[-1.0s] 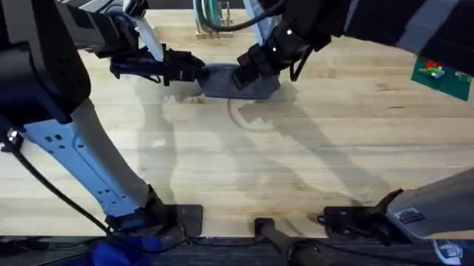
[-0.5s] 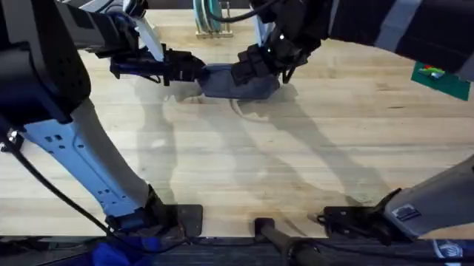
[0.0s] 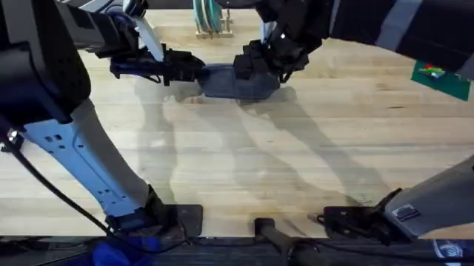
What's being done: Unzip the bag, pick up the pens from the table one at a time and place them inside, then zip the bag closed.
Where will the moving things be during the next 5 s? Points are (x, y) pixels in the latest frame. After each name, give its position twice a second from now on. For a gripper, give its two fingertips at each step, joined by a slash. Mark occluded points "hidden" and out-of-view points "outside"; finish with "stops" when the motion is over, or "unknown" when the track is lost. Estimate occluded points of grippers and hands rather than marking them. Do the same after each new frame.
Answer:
robot's left gripper: (208, 68)/(208, 68) (208, 68)/(208, 68) (208, 68)/(208, 68) (208, 68)/(208, 68) (208, 68)/(208, 68) (208, 68)/(208, 68) (208, 68)/(208, 68) (209, 68)/(209, 68) (210, 68)/(210, 68) (206, 65)/(210, 74) (203, 62)/(210, 79)
robot's right gripper: (249, 75)/(276, 72) (247, 78)/(271, 77) (253, 76)/(267, 76) (260, 75)/(261, 75) (265, 76)/(265, 76) (274, 75)/(275, 75) (283, 76)/(283, 76) (290, 83)/(290, 83) (293, 91)/(294, 91) (293, 87)/(326, 92) (295, 90)/(329, 95)

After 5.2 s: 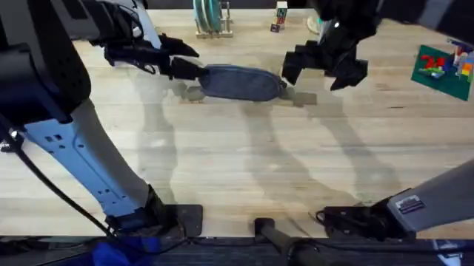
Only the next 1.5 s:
robot's left gripper: (199, 55)/(208, 68) (184, 47)/(198, 52) (169, 34)/(192, 41) (150, 24)/(182, 32)
robot's right gripper: (296, 81)/(331, 86) (303, 47)/(344, 52) (306, 46)/(349, 48) (310, 43)/(355, 44)

